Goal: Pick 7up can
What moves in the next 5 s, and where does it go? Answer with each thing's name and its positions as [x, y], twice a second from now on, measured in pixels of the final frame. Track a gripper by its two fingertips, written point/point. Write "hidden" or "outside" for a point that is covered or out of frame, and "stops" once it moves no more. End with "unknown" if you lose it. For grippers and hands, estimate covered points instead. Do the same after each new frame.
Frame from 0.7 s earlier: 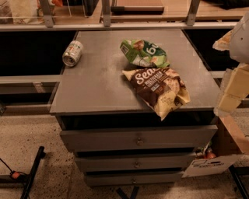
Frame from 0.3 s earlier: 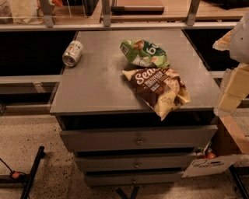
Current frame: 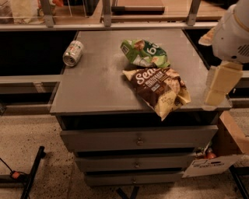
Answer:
robot gripper: [199, 43]/[208, 109] [170, 23]/[186, 86] [145, 9]/[164, 67] [129, 3]/[150, 56] [126, 5]/[148, 57] [103, 4]/[136, 54] [90, 4]/[126, 48] [79, 11]/[116, 48] [70, 20]/[109, 51] [62, 28]/[103, 54] [56, 36]/[99, 55]

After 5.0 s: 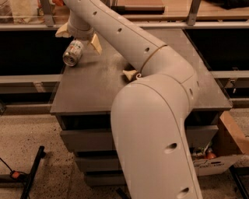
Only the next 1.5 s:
robot gripper: [56, 36]/[99, 55] [54, 39]/[97, 56] [57, 46]/[92, 58] [63, 51]/[87, 59]

